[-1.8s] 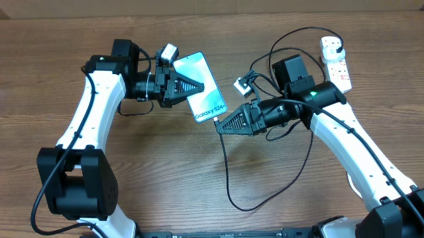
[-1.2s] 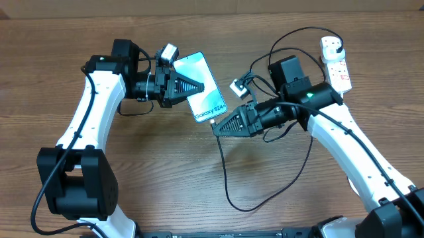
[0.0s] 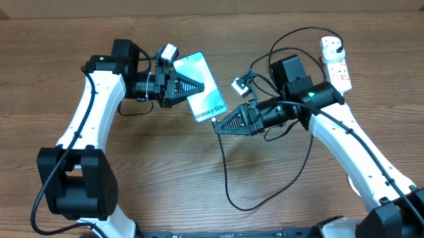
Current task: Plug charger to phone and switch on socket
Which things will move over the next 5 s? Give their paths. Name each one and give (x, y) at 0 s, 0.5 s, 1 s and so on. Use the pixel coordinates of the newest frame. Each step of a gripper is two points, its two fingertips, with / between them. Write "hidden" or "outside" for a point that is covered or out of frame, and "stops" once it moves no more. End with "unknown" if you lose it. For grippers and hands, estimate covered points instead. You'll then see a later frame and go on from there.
Galaxy smartphone: (200, 87) (201, 88) (201, 86) (200, 85) (200, 84) (200, 83) (200, 83) (200, 84) (194, 83) (187, 86) (187, 82)
black charger cable plug: (215, 126) (215, 125) (215, 123) (214, 122) (214, 121) (213, 120) (214, 120) (214, 121) (209, 119) (200, 119) (200, 114)
robot's left gripper: (202, 87)/(202, 87) (203, 88)/(203, 88) (204, 88)/(204, 88) (203, 86)/(203, 86) (203, 85)/(203, 85) (203, 85)/(203, 85) (203, 85)/(203, 85) (204, 86)/(204, 86) (196, 83)/(196, 83) (191, 88)/(191, 88) (176, 82)/(176, 82)
robot's right gripper: (218, 131)/(218, 131) (217, 130)/(217, 130) (217, 128)/(217, 128) (215, 125)/(215, 125) (214, 122)/(214, 122) (214, 122)/(214, 122) (214, 120)/(214, 120) (213, 116)/(214, 117) (212, 111)/(219, 116) (212, 109)/(227, 115) (218, 108)/(239, 114)

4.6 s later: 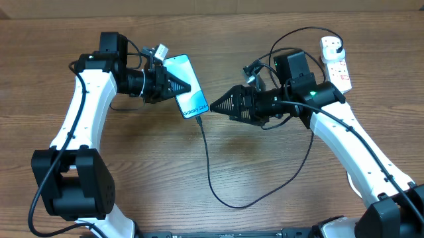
Galaxy smartphone: (186, 87) (188, 81) (200, 84) (210, 89) (211, 91) (210, 92) stops
black charger cable plug: (199, 120) (200, 112) (212, 111) (222, 114) (224, 116) (222, 117) stops
robot's left gripper: (188, 88)/(188, 88) (177, 81)/(177, 81) (208, 87)/(208, 87) (212, 91)/(213, 91) (211, 92)/(212, 91) (205, 96)/(210, 92) (200, 99)/(210, 92) (190, 105)/(200, 97) (155, 78)/(182, 65) (114, 102)/(152, 87) (112, 105)/(150, 90)
robot's right gripper: (214, 110)/(230, 116) (218, 108)/(239, 114) (219, 110)/(241, 117) (219, 111)/(241, 117) (220, 111)/(241, 118) (220, 112)/(242, 119) (222, 114)/(244, 121) (224, 116)/(248, 124) (247, 113)/(279, 121) (334, 61)/(370, 79) (381, 34)/(412, 54)

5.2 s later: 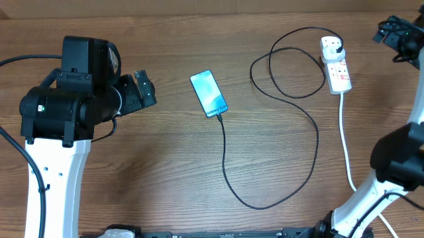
robot's right gripper: (380, 38)/(410, 56) (360, 57)/(387, 73) (348, 62)/(374, 78) (348, 64)/(370, 82) (348, 61)/(369, 81) (346, 63)/(366, 83) (344, 62)/(364, 82) (344, 62)/(363, 82) (344, 63)/(363, 83) (343, 63)/(362, 83) (341, 65)/(360, 85)

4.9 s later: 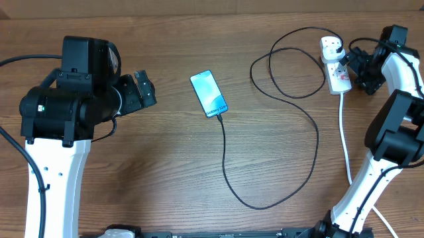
robot's right gripper: (341, 65)/(360, 85) (336, 67)/(356, 87) (354, 49)/(376, 74) (347, 66)/(375, 92) (334, 106)/(373, 121) (333, 139)/(373, 154) (333, 139)/(373, 154) (335, 143)/(376, 158) (325, 142)/(366, 147) (299, 151)/(336, 141) (288, 144)/(324, 130)

